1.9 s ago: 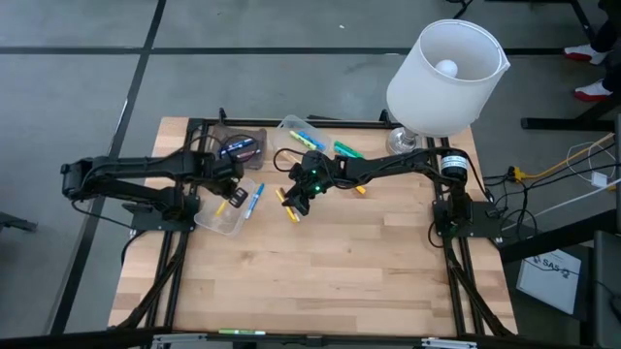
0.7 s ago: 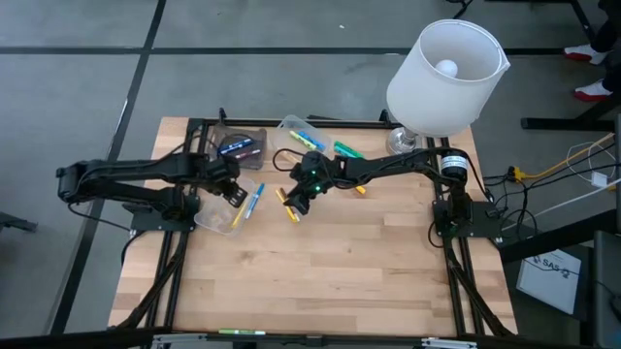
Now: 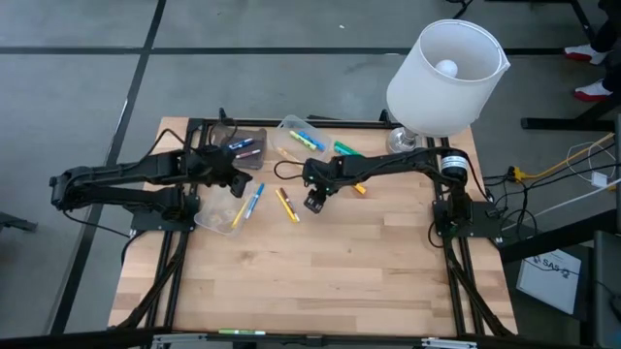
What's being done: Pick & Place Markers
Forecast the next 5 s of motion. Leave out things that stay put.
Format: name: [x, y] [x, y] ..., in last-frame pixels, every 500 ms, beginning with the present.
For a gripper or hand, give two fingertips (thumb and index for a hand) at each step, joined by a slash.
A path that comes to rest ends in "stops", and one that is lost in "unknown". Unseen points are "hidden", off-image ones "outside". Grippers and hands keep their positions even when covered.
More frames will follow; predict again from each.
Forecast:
yellow highlighter: [351, 182] [351, 182] [351, 182] [351, 182] [351, 182] [347, 184] [330, 190] [304, 189] [282, 175] [270, 160] [266, 154]
robot's left gripper: [250, 176]/[253, 178] [252, 173]/[255, 176] [252, 174]/[254, 176] [251, 176]/[254, 178] [250, 177]/[252, 179] [250, 177]/[252, 179] [250, 176]/[252, 179] [250, 176]/[253, 178] [260, 166]/[262, 168] [264, 148]/[265, 151] [266, 146]/[267, 149]
robot's right gripper: [312, 196]/[318, 188] [336, 187]/[341, 177] [344, 184]/[349, 175] [348, 184]/[355, 176] [350, 188]/[353, 184] [347, 192]/[350, 189] [326, 194]/[329, 192] [302, 191]/[304, 188] [280, 175]/[282, 173] [267, 160]/[269, 157] [262, 156]/[263, 154]

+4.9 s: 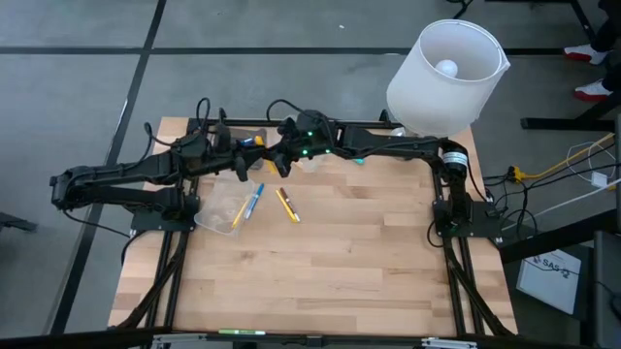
robot's left gripper: [265, 146]/[267, 149] [264, 145]/[265, 147] [252, 139]/[254, 140] [263, 140]/[265, 142] [261, 136]/[263, 138] [252, 135]/[254, 137] [258, 140]/[260, 142] [258, 138]/[260, 140] [254, 137]/[259, 143] [258, 139]/[262, 145] [261, 143]/[262, 145]

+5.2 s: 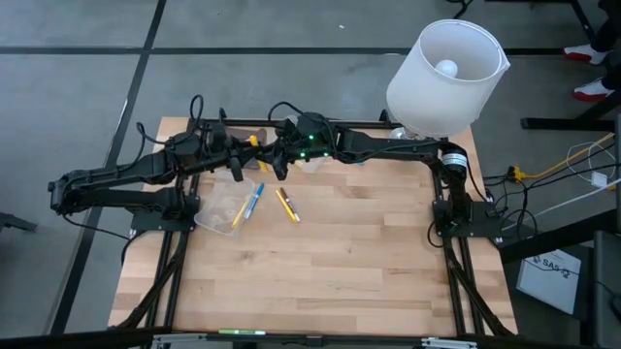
yellow highlighter: [259, 154] [257, 154] [266, 150] [272, 145] [276, 141] [282, 137] [290, 135] [292, 139] [291, 148] stops
robot's left gripper: [261, 143]/[262, 146] [260, 144]/[261, 147] [269, 143]/[271, 146] [278, 134]/[280, 137] [281, 132]/[283, 134] [289, 128]/[291, 130] [295, 126]/[297, 126] [299, 132]/[301, 134] [301, 133]/[301, 137] [299, 133]/[299, 141] [295, 124]/[298, 133]
robot's right gripper: [255, 158]/[258, 153] [267, 175]/[271, 167] [292, 189]/[295, 181] [313, 196]/[317, 187] [323, 194]/[327, 185] [322, 192]/[326, 182] [316, 191]/[320, 181] stops

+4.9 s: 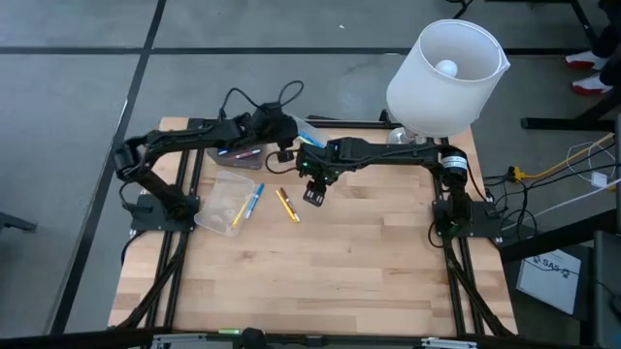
teal highlighter: hidden hidden hidden [349, 155] [349, 155] [351, 157] [351, 165] [340, 180] [327, 204] [310, 204] [290, 189]
robot's left gripper: [297, 126]/[299, 135] [280, 130]/[283, 138] [272, 142]/[275, 151] [267, 145]/[270, 154] [267, 145]/[270, 154] [267, 145]/[270, 154] [267, 145]/[270, 154] [267, 145]/[270, 154] [267, 145]/[270, 154] [267, 146]/[270, 155] [244, 130]/[248, 139]
robot's right gripper: [311, 189]/[316, 180] [328, 185]/[331, 175] [342, 173]/[346, 163] [344, 161]/[348, 152] [343, 157]/[347, 149] [354, 167]/[359, 159] [353, 170]/[355, 165] [343, 185]/[344, 182] [334, 210]/[335, 208] [317, 213]/[317, 210] [293, 194]/[293, 191]

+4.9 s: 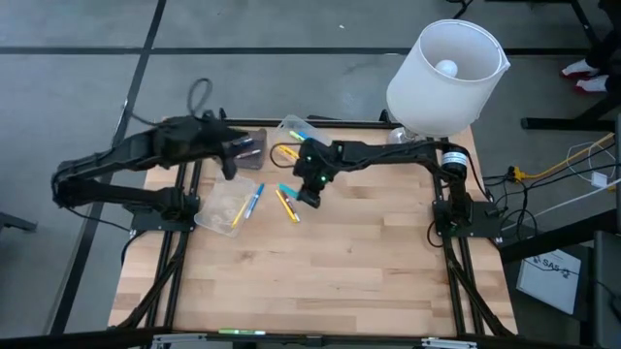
teal highlighter: [294, 194] [272, 170] [264, 154] [259, 148] [256, 151] [255, 153] [254, 158] [255, 160] [260, 157] [271, 153] [278, 149]
robot's left gripper: [249, 134]/[253, 143] [236, 132]/[239, 139] [239, 141]/[240, 146] [246, 148]/[247, 153] [254, 148]/[256, 153] [255, 148]/[256, 153] [257, 155]/[257, 157] [257, 155]/[258, 157] [265, 154]/[265, 157] [273, 149]/[274, 151] [280, 144]/[282, 146]
robot's right gripper: [299, 199]/[299, 197] [275, 176]/[276, 173] [266, 158]/[267, 155] [259, 154]/[261, 151] [256, 160]/[257, 157] [255, 165]/[256, 162] [254, 174]/[255, 168] [259, 182]/[261, 174] [283, 195]/[285, 187] [300, 201]/[303, 193] [302, 210]/[305, 201]

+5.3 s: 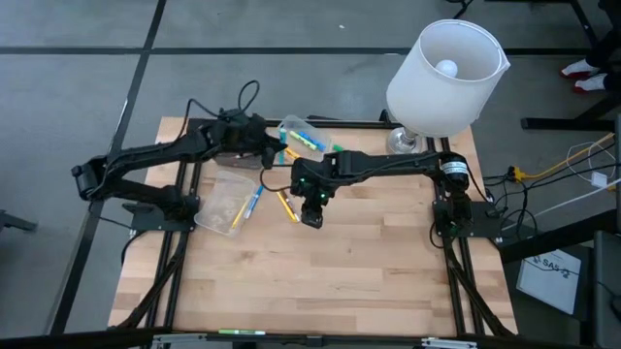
teal highlighter: [282, 146] [288, 143] [289, 143] [291, 141] [295, 143] stops
hand on the left: outside outside outside [256, 347]/[254, 342] [263, 347]/[261, 336] [263, 346]/[261, 331] outside outside outside outside outside
robot's left gripper: [285, 143]/[287, 145] [296, 139]/[297, 142] [297, 139]/[297, 143] [295, 143]/[294, 146] [296, 146]/[295, 149] [298, 138]/[295, 145] [296, 138]/[294, 145] [290, 134]/[290, 140] [281, 139]/[282, 144] [277, 144]/[278, 148] [278, 170]/[279, 174]

